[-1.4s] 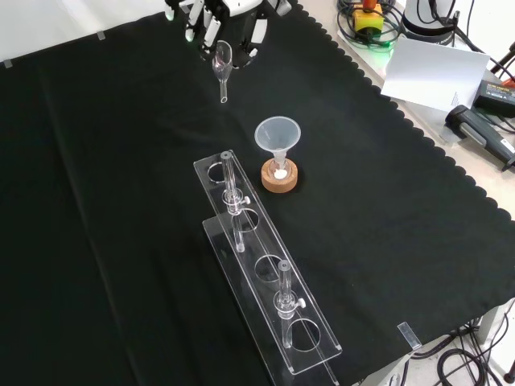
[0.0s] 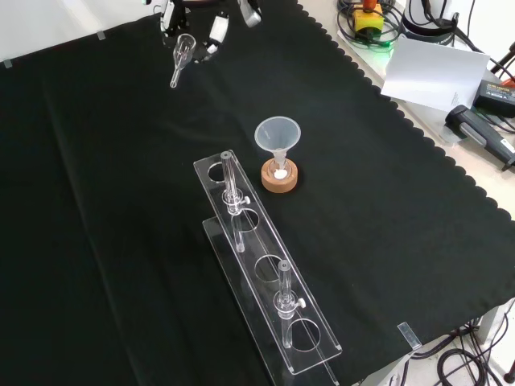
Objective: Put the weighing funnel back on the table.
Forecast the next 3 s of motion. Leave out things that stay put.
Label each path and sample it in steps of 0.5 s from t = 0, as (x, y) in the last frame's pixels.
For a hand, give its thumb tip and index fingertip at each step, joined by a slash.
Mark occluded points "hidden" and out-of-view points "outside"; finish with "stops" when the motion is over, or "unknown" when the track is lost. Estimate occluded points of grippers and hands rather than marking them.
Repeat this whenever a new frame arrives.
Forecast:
glass weighing funnel: (183, 56) (181, 71) (179, 86) (178, 101) (182, 107) (188, 115) (192, 118)
robot hand: (197, 60)/(170, 44) (195, 75)/(171, 60) (193, 89)/(172, 76) (192, 104)/(173, 92) (195, 111)/(177, 99) (201, 119)/(184, 108) (205, 117)/(171, 100)

